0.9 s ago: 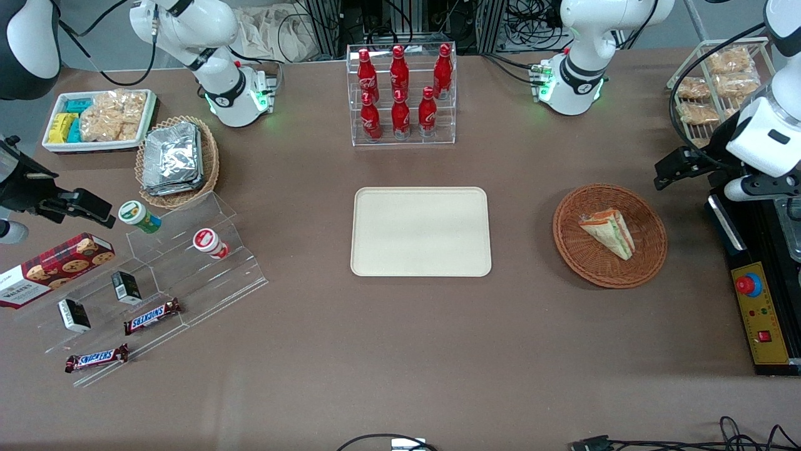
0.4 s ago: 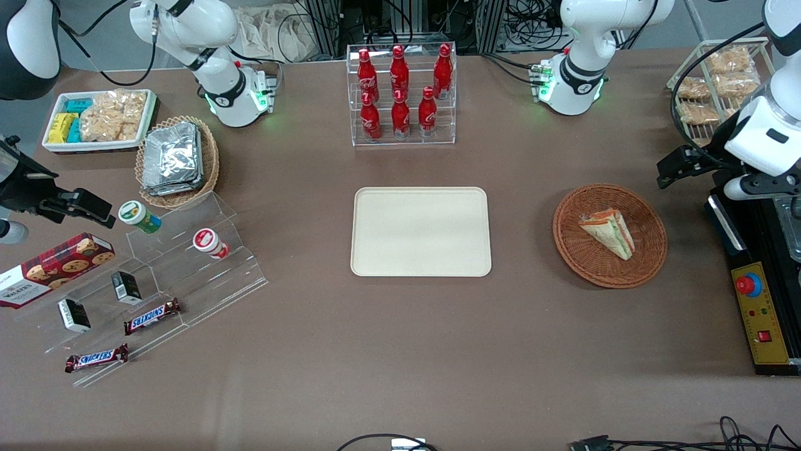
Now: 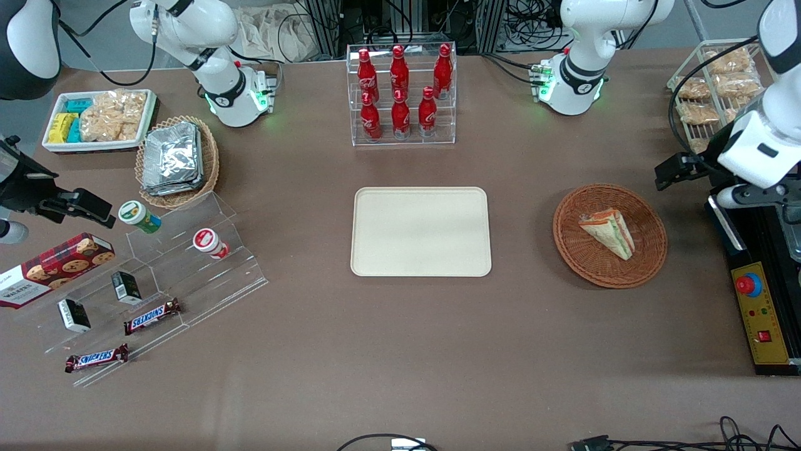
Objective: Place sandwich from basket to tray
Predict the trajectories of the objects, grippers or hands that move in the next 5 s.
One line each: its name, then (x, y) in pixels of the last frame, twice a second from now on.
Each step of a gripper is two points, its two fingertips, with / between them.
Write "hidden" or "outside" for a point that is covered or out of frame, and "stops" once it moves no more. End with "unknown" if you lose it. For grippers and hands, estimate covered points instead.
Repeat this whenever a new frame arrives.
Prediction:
triangular sandwich: (609, 232) (609, 232) (609, 232) (609, 232) (609, 232) (609, 232) (609, 232) (612, 232) (607, 233) (589, 233) (571, 233)
gripper: (659, 187)/(708, 183) (645, 213)/(687, 203) (635, 220)/(669, 204) (623, 222)/(653, 203) (613, 226)/(639, 206) (606, 232)/(630, 212) (598, 233)/(621, 214) (601, 231)/(617, 218) (618, 226)/(627, 220) (635, 222)/(643, 220) (592, 218)/(600, 218)

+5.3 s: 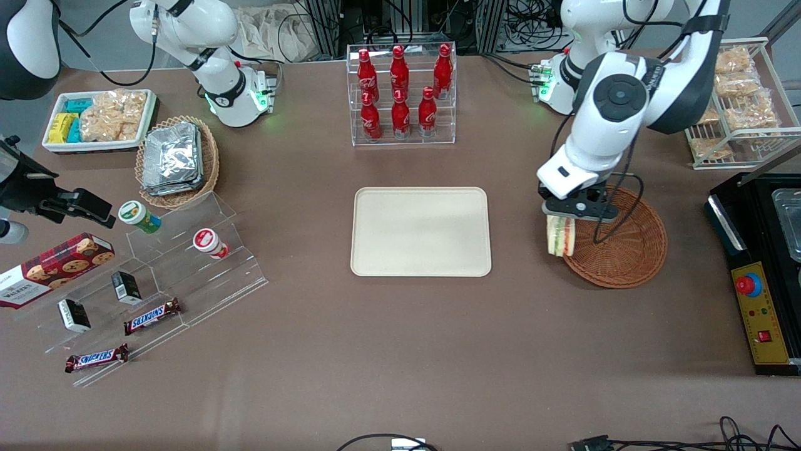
triangular sandwich: (559, 233) (511, 222) (489, 225) (476, 228) (469, 225) (463, 222) stops
gripper: (560, 211)/(566, 211) (510, 199)/(516, 200) (488, 203)/(494, 204) (475, 209)/(481, 210) (466, 211)/(471, 211) (462, 211)/(467, 212) (455, 210)/(471, 212) (460, 229)/(494, 229) (496, 252)/(534, 245) (542, 264)/(581, 251) (607, 242)/(652, 233)

